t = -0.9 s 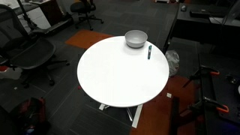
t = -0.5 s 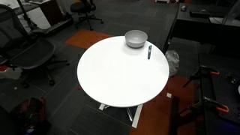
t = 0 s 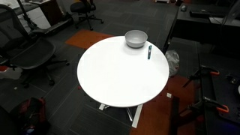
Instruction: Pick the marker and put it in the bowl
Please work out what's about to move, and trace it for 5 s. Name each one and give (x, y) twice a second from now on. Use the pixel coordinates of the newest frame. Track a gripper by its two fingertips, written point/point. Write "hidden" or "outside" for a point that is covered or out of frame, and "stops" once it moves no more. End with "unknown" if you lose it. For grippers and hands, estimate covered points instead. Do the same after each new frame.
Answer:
gripper: outside/(177, 5) (173, 11)/(167, 18) (173, 22)/(161, 26) (172, 36)/(157, 38) (166, 44)/(152, 45) (162, 51)/(149, 50) (162, 53)/(149, 52) (161, 51)/(148, 50) (159, 50)/(146, 49) (157, 51)/(145, 50) (152, 52)/(147, 52)

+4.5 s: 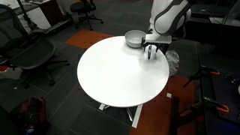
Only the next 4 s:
teal marker: (150, 52) (151, 52) (152, 53) (152, 50) (151, 38) (148, 28) (143, 26) (138, 29) (135, 30)
gripper: (156, 51)/(145, 50) (151, 52)/(147, 52) (151, 52)/(148, 52) (154, 51)/(151, 51) (153, 36)/(150, 37) (149, 25)/(146, 25) (142, 24)/(140, 24) (138, 28)/(136, 28) (137, 28)/(131, 28)

